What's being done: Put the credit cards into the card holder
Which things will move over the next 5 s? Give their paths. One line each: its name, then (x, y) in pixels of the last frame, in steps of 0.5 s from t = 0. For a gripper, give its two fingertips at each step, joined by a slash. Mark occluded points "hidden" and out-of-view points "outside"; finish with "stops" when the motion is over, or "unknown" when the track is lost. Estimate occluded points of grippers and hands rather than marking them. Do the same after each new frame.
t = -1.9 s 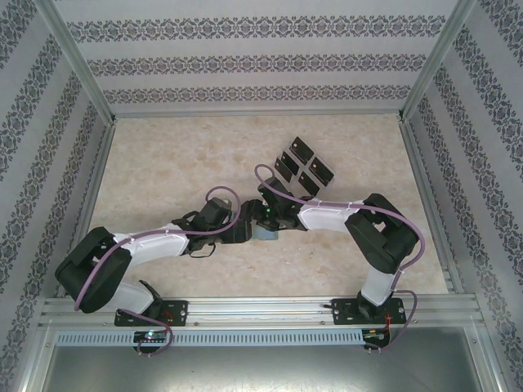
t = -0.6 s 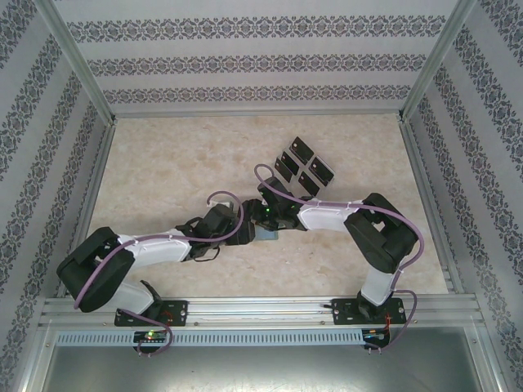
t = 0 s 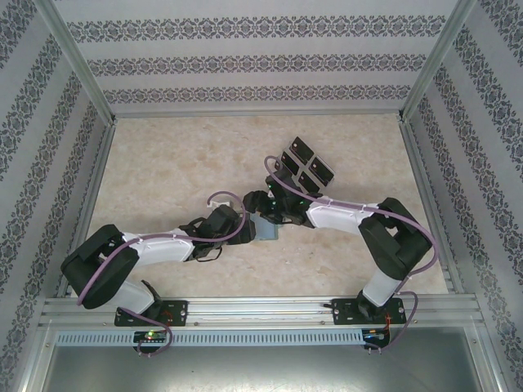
robot's left gripper: (223, 231)/(249, 229) (223, 231)/(249, 229) (223, 231)/(249, 229) (224, 230)/(250, 228) (214, 224)/(240, 220) (202, 221)/(228, 214) (198, 224)/(224, 217) (193, 221)/(219, 212) (195, 222)/(221, 214) stops
robot's right gripper: (244, 205)/(258, 213) (255, 213)/(270, 220) (257, 217)/(272, 223) (253, 215)/(268, 221) (247, 217)/(262, 223) (240, 216)/(254, 221) (231, 218)/(246, 223) (226, 214)/(241, 218) (248, 206)/(264, 210) (256, 223)/(271, 227) (255, 226)/(270, 230)

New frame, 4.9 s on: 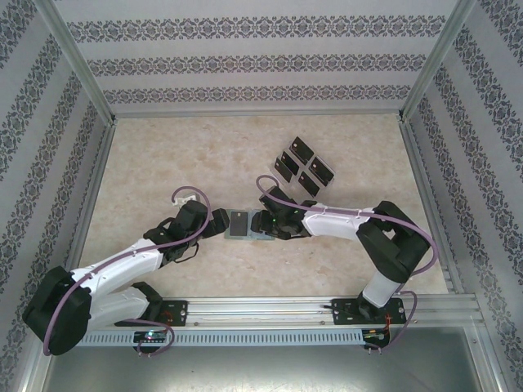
robot's left gripper: (197, 224)/(223, 216) (197, 224)/(223, 216) (196, 225)/(222, 217) (194, 223)/(220, 215) (190, 225)/(216, 217) (204, 218)/(231, 213) (207, 221)/(235, 219) stops
robot's right gripper: (256, 227)/(270, 230) (250, 225)/(264, 229) (248, 222)/(261, 226) (227, 213)/(240, 217) (225, 214)/(239, 217) (272, 189)/(286, 194) (286, 168)/(297, 169) (282, 163)/(290, 162) (280, 164)/(287, 162) (282, 165)/(284, 164) (280, 164)/(280, 164)

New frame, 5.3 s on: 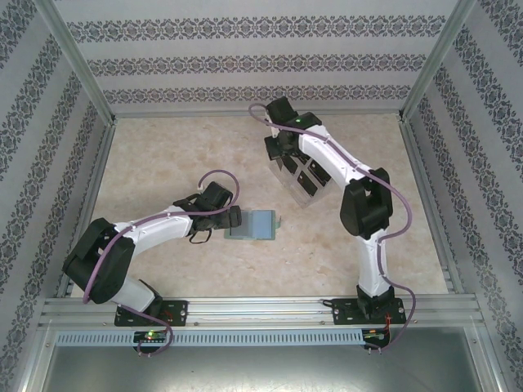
black credit card: (277, 158) (270, 176) (265, 215) (253, 214) (259, 220) (255, 222) (253, 223) (253, 225) (252, 225) (245, 225) (240, 225)
robot's left gripper: (206, 219)/(234, 217) (206, 217)/(234, 214) (202, 219)/(230, 217) (200, 223)/(228, 223) (199, 226)/(227, 226) stops
robot's right gripper: (277, 151)/(278, 151) (272, 167)/(273, 167) (270, 210)/(270, 210) (259, 211)/(260, 212) (265, 218)/(266, 218) (261, 218)/(262, 219) (260, 220)/(260, 220) (262, 223)/(263, 223) (258, 223)/(258, 223) (250, 223)/(250, 223) (247, 224)/(247, 224)

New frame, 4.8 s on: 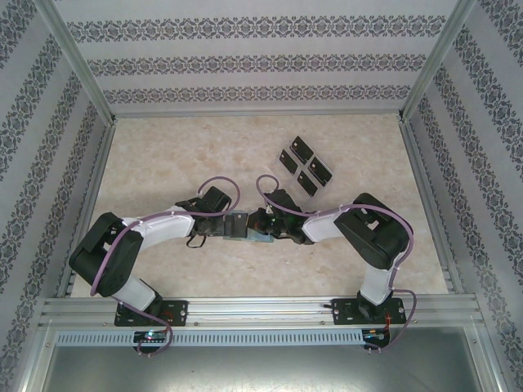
robot's left gripper: (199, 227)/(227, 227) (199, 227)/(227, 227) (199, 227)/(227, 227) (199, 227)/(227, 227) (199, 227)/(227, 227) (199, 227)/(226, 227) (197, 230)/(225, 227) (187, 233)/(215, 229) (172, 237)/(200, 230) (185, 233)/(213, 228) (191, 231)/(219, 227)
robot's right gripper: (247, 224)/(248, 224) (243, 222)/(249, 224) (250, 219)/(265, 224) (254, 225)/(269, 229) (250, 224)/(265, 228) (241, 222)/(256, 225) (233, 220)/(248, 223) (223, 220)/(239, 223) (209, 221)/(224, 223) (229, 202)/(245, 203) (258, 222)/(274, 224)

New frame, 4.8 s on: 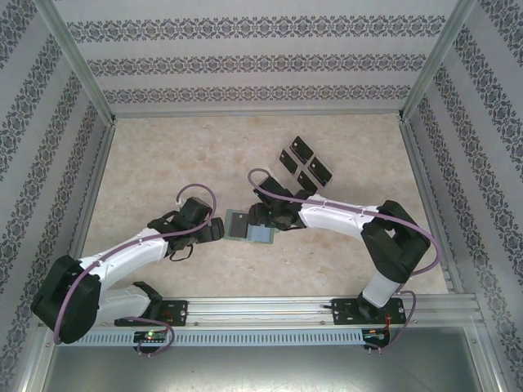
robot's left gripper: (189, 232)/(217, 228) (191, 231)/(219, 227) (191, 231)/(219, 227) (192, 230)/(220, 226) (192, 230)/(220, 226) (192, 230)/(220, 226) (192, 230)/(220, 226) (196, 222)/(224, 219) (202, 218)/(229, 217) stops
robot's right gripper: (254, 218)/(271, 219) (254, 223)/(270, 224) (254, 226)/(270, 227) (252, 227)/(267, 228) (247, 225)/(263, 227) (248, 225)/(264, 227) (253, 228)/(268, 229) (254, 229)/(270, 230) (254, 229)/(269, 230) (246, 227)/(262, 229) (240, 228)/(255, 229)

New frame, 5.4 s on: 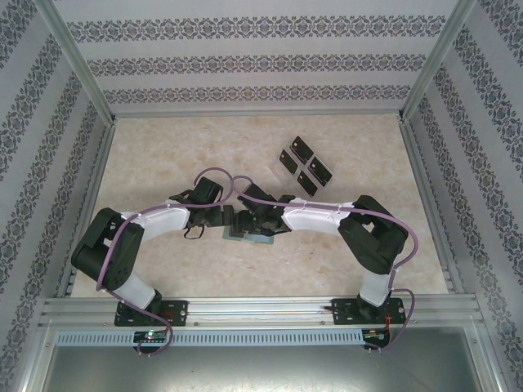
black credit card: (307, 183) (307, 183) (307, 183) (307, 183) (307, 183) (307, 183) (307, 183) (306, 183) (305, 182) (301, 185) (283, 198)
robot's left gripper: (201, 219)/(228, 217) (200, 218)/(226, 214) (183, 208)/(209, 200) (183, 208)/(208, 199) (183, 208)/(208, 198) (199, 211)/(224, 205) (207, 221)/(233, 217) (207, 221)/(233, 217) (207, 221)/(233, 217) (207, 221)/(233, 217) (210, 225)/(237, 220)
robot's right gripper: (238, 227)/(253, 228) (236, 224)/(251, 225) (232, 228)/(247, 229) (223, 222)/(238, 223) (212, 205)/(228, 205) (271, 191)/(287, 194) (298, 173)/(310, 173) (302, 178)/(311, 176) (305, 181)/(309, 180) (305, 176)/(306, 176) (296, 167)/(296, 167)

